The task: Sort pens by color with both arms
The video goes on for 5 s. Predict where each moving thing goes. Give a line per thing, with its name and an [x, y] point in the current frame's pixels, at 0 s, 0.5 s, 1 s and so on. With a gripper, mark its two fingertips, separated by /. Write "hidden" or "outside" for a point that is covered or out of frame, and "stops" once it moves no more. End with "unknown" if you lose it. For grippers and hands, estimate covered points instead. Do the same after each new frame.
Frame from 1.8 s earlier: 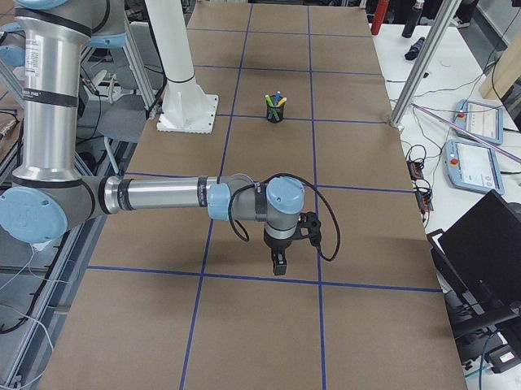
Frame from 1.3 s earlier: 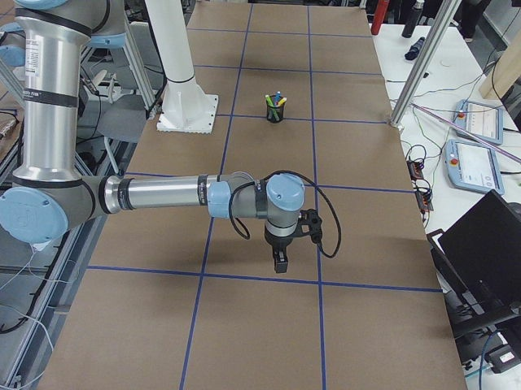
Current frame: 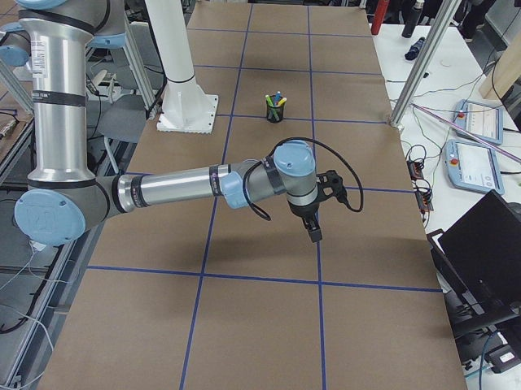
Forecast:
robot's left gripper: outside outside outside [316, 0]/[312, 5] [315, 6]/[311, 10] stops
robot's right gripper: [304, 213]/[314, 238] [320, 181]/[334, 204] [328, 140]/[342, 160] [325, 109]/[335, 127] [310, 90]/[316, 105] [300, 73]/[302, 85] [290, 73]/[292, 81] [281, 83]/[282, 88] [277, 89]/[278, 93] stops

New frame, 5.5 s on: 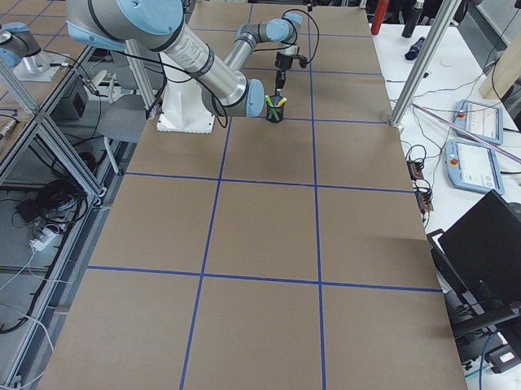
blue marker pen: [276, 105] [279, 98] [282, 91] [293, 81] [310, 79] [327, 99] [344, 119] [343, 128] [339, 136] [335, 143] [335, 143]
robot's right gripper: [276, 94]/[277, 96] [277, 93]/[277, 94] [282, 84]/[283, 86] [292, 64]/[292, 66] [312, 61]/[313, 62] [332, 84]/[332, 86] [339, 108]/[339, 111] [339, 123]/[339, 125] [334, 127]/[334, 129] [330, 118]/[332, 129] [335, 112]/[339, 125]

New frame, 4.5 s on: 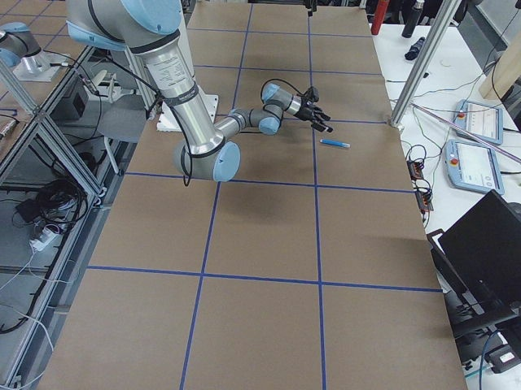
robot's left gripper: [314, 12]/[310, 16] [318, 11]/[315, 15] [318, 18]/[316, 22] [311, 30]/[310, 37] [295, 49]/[296, 59] [286, 77]/[290, 92] [279, 93]/[284, 108] [278, 97]/[282, 111] [279, 102]/[280, 109] stops
robot's right gripper: [330, 118]/[332, 129] [335, 112]/[338, 125] [339, 115]/[342, 129] [339, 115]/[346, 131] [341, 128]/[351, 146] [337, 144]/[349, 162] stops

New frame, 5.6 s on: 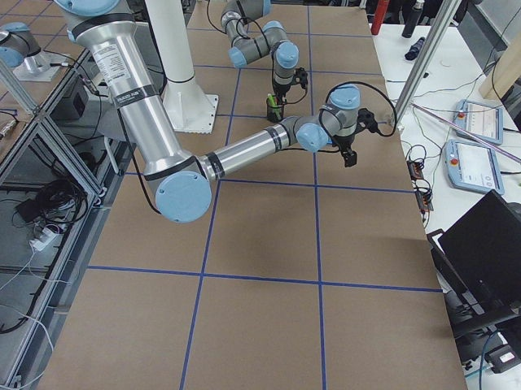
white marker with red cap: [277, 109] [280, 97] [283, 85] [285, 79] hidden hidden hidden hidden hidden hidden hidden
robot's left gripper: [278, 100]/[278, 103] [274, 89]/[274, 92] [275, 75]/[276, 78] [288, 68]/[288, 70] [307, 71]/[307, 73] [331, 84]/[331, 86] [342, 100]/[342, 102] [343, 108]/[343, 110] [340, 111]/[339, 114] [339, 107]/[337, 116] [335, 98]/[332, 110]

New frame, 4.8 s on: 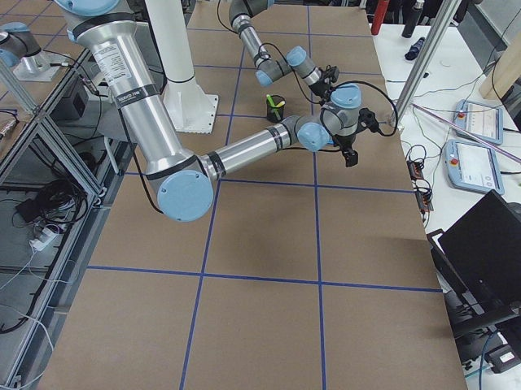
robot's left gripper: [338, 102]/[335, 114] [329, 92]/[326, 104] [313, 70]/[309, 81] [309, 41]/[305, 53] [316, 24]/[311, 35] [319, 17]/[313, 28] stops
robot's right gripper: [337, 146]/[348, 164] [337, 141]/[348, 160] [331, 121]/[340, 140] [317, 93]/[319, 111] [295, 77]/[292, 91] [288, 80]/[282, 90] [277, 86]/[274, 95] [271, 92]/[269, 98] [270, 94]/[269, 100] stops

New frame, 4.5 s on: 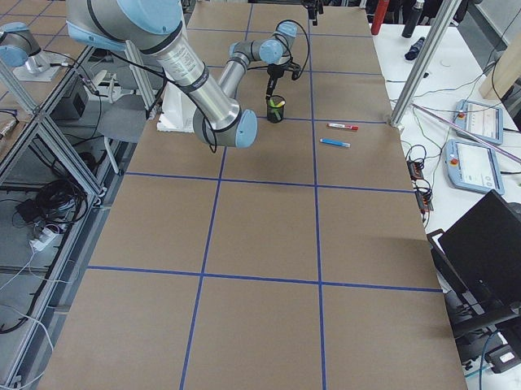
green highlighter pen: [274, 106] [275, 106] [275, 106] [277, 104] [284, 93] [291, 82] [316, 76] [326, 86] [334, 99] [336, 107] [335, 111]
robot's right gripper: [269, 95]/[268, 99] [268, 96]/[267, 100] [268, 96]/[267, 100] [268, 95]/[267, 98] [266, 86]/[266, 88] [280, 71]/[279, 74] [302, 67]/[301, 69] [325, 76]/[325, 78] [328, 97]/[329, 99] [324, 106]/[324, 108] [325, 107]/[326, 109]

